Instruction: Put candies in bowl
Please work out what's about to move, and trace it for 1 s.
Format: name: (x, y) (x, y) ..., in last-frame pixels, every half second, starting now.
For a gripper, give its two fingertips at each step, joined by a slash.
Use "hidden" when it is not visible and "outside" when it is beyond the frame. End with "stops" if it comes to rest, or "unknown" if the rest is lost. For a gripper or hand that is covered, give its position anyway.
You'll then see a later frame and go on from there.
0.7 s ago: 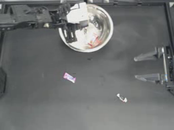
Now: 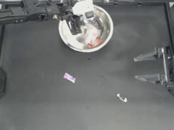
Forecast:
purple and white wrapped candy: (87, 19) (82, 25) (80, 27)
left gripper: (88, 20)/(87, 17) (85, 23)/(82, 12) (78, 36)/(76, 20)

